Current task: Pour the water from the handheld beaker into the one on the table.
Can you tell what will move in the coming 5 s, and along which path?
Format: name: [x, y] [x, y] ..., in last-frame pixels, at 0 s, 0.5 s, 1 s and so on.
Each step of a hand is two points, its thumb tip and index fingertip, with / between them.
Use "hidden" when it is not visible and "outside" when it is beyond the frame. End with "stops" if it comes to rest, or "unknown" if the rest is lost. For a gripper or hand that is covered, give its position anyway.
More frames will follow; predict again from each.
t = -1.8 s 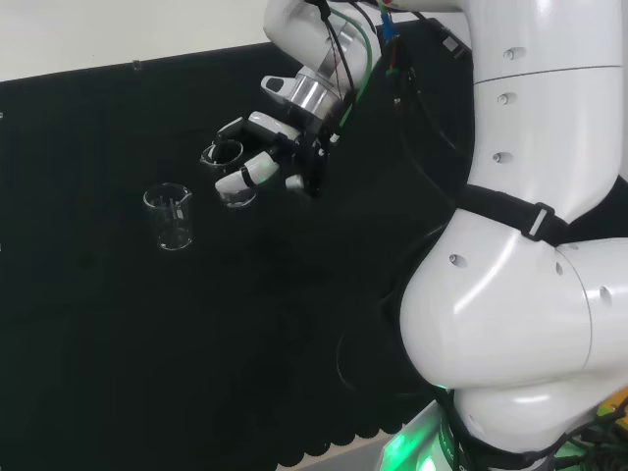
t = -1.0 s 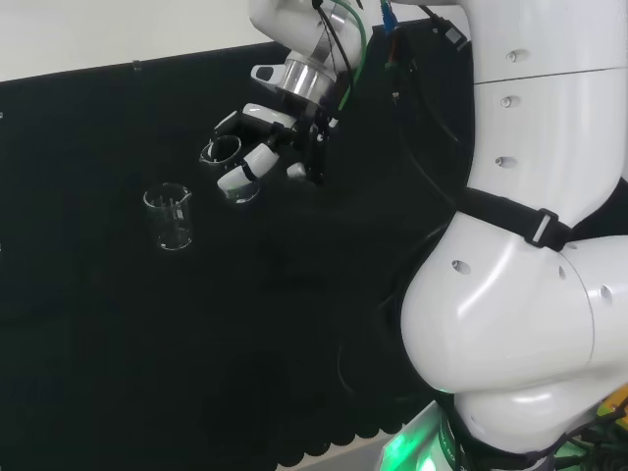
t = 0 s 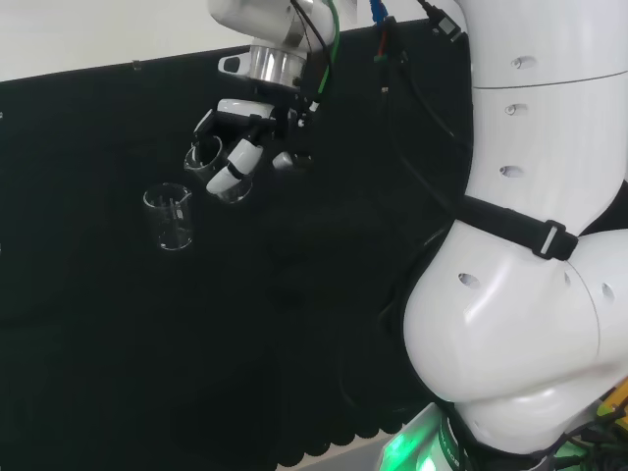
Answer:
clear glass beaker: [218, 170] [213, 173] [210, 173] [209, 172] [208, 171] [206, 172] [204, 174] stops
white and black robot hand: [210, 189]/[194, 151] [205, 194]/[189, 155] [202, 195]/[186, 157] [201, 194]/[184, 157] [199, 193]/[183, 157] [198, 195]/[180, 159] [196, 197]/[177, 162] [195, 198]/[177, 164] [194, 199]/[176, 165] stops

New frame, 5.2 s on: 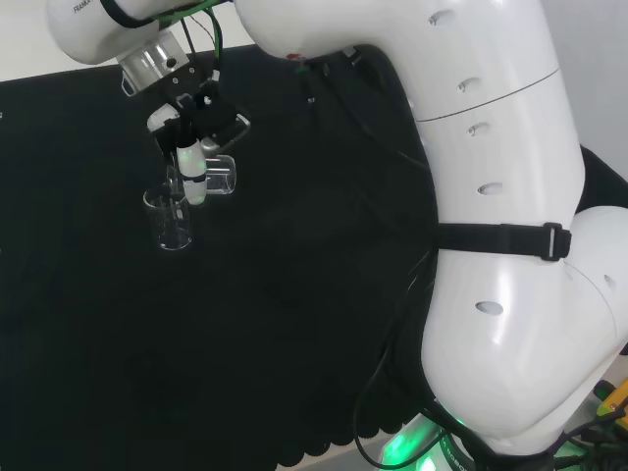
clear glass beaker: [201, 175] [198, 174] [196, 172] [195, 169] [194, 166] [193, 166] stops
white and black robot hand: [196, 202]/[177, 170] [193, 201]/[174, 170] [192, 200]/[172, 169] [191, 197]/[170, 167] [190, 195]/[169, 165] stops

